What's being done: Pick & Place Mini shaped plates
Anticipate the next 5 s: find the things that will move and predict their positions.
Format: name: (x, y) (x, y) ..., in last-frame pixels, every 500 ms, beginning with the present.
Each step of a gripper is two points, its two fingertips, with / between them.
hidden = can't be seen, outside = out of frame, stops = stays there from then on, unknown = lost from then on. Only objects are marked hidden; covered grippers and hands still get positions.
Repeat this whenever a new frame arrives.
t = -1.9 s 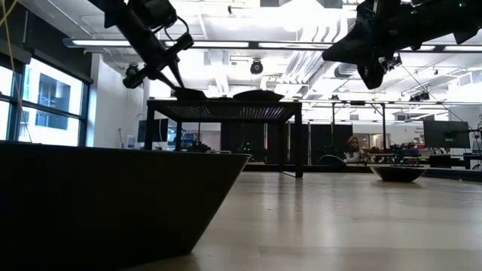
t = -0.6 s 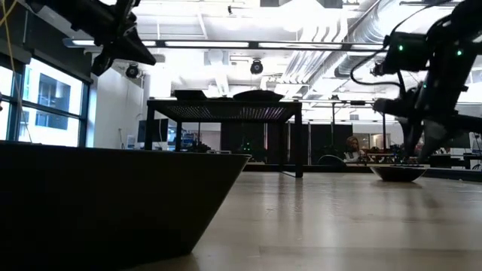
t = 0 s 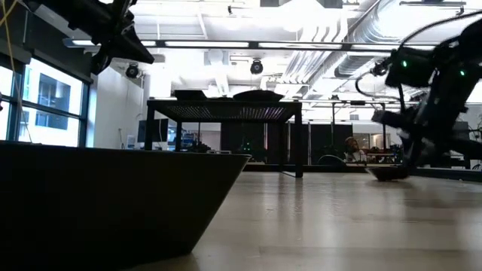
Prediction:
round black mini plate: (392, 173) (348, 93) (282, 62) (259, 87) (259, 92) stops
angular black mini plate: (109, 203) (109, 203) (109, 203) (109, 203) (109, 203) (109, 203) (109, 203) (109, 203) (109, 203) (109, 203) (98, 190)
robot's left gripper: (153, 61)/(154, 61) (153, 58)/(153, 57) (156, 49)/(156, 49) (156, 50)/(156, 49) (156, 49)/(156, 49) (156, 49)/(156, 49) (156, 51)/(156, 51) (159, 72)/(159, 71) (146, 91)/(146, 91) (139, 110)/(141, 94) (91, 174)/(98, 162)
robot's right gripper: (404, 176)/(407, 177) (365, 102)/(366, 102) (281, 65)/(282, 65) (259, 88)/(259, 88) (260, 89)/(260, 90) (262, 78)/(264, 82) (244, 36)/(244, 36) (250, 31)/(250, 31) (327, 26)/(327, 26) (345, 35)/(344, 35) (345, 34)/(345, 34)

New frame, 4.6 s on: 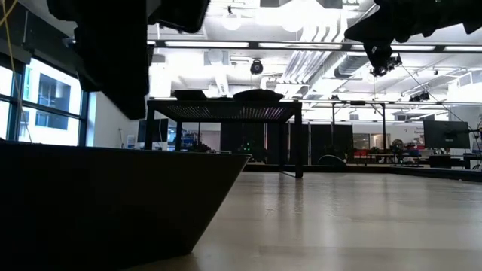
angular black mini plate: (109, 203) (95, 187) (81, 170) (219, 28) (213, 62) (220, 87) (221, 96) (220, 100) stops
robot's left gripper: (135, 116)/(137, 96) (96, 170)/(104, 158) (96, 136)/(96, 136) (201, 34)/(201, 34) (201, 58)/(201, 58) (209, 84)/(209, 84) (210, 92)/(210, 92) (208, 94)/(212, 89) (208, 73)/(209, 73) (157, 66)/(157, 66) (155, 83)/(155, 82)
robot's right gripper: (345, 34)/(345, 34) (345, 34)/(345, 34) (345, 35)/(344, 35) (341, 37)/(341, 38) (338, 47)/(338, 47) (339, 51)/(339, 51) (339, 52)/(339, 52) (340, 53)/(340, 54) (338, 48)/(338, 48) (339, 34)/(339, 35) (363, 71)/(363, 71)

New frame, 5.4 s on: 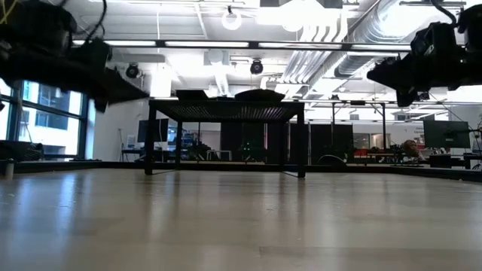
robot's left gripper: (149, 98)/(149, 98) (150, 85)/(150, 85) (132, 72)/(132, 72) (130, 87)/(130, 87) stops
robot's right gripper: (368, 75)/(368, 75) (368, 77)/(368, 77) (368, 75)/(368, 75) (366, 84)/(366, 84) stops

